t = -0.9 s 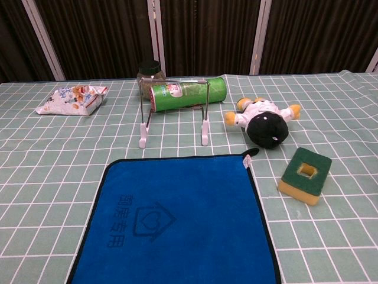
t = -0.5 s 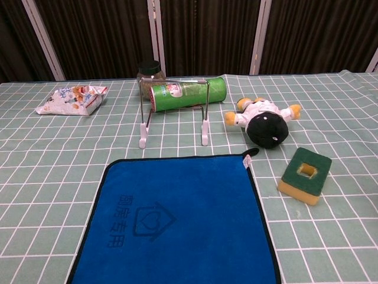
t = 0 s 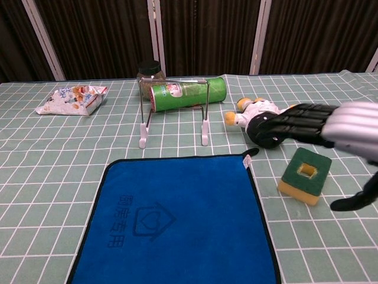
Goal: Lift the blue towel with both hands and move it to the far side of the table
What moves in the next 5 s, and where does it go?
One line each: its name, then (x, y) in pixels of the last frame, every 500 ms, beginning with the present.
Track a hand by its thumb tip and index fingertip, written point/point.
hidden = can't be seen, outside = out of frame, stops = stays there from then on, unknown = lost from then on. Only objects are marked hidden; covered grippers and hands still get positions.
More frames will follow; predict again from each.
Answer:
blue towel: (176, 221) (176, 221) (176, 221) (175, 221) (173, 221) (171, 221) (169, 221) (168, 221) (169, 220) (170, 220) (172, 220)
left robot hand: outside outside outside outside outside outside (31, 189)/(71, 146) (68, 212)/(106, 175) (82, 223)/(120, 191) (92, 224)/(129, 194) (100, 220)/(134, 195)
right robot hand: (331, 206)/(258, 136) (285, 213)/(213, 168) (265, 215)/(196, 180) (257, 214)/(188, 178) (242, 209)/(209, 197) (236, 205)/(222, 202) (234, 197)/(222, 194) (235, 193)/(222, 190) (236, 191)/(223, 188) stops

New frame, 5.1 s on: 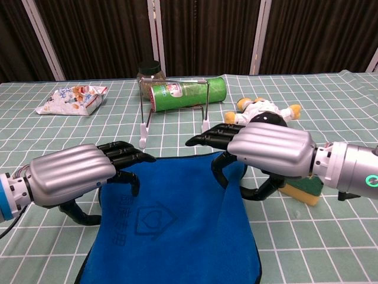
blue towel: (172, 220) (176, 218) (178, 198) (180, 125) (177, 68) (179, 69) (178, 90) (177, 102) (174, 108) (172, 110) (171, 111)
left robot hand: (102, 220)/(135, 195) (113, 207)/(131, 197) (115, 173)/(126, 166) (117, 94)/(128, 81) (115, 38)/(124, 21) (112, 41)/(120, 27) (110, 68)/(119, 56) (111, 83)/(119, 71) (110, 93)/(125, 61) (91, 101)/(107, 49) outside
right robot hand: (239, 191)/(226, 188) (239, 187)/(226, 183) (237, 155)/(221, 149) (228, 66)/(209, 58) (227, 9)/(210, 0) (235, 22)/(221, 13) (241, 56)/(227, 45) (240, 74)/(227, 61) (236, 85)/(219, 57) (247, 89)/(224, 41) outside

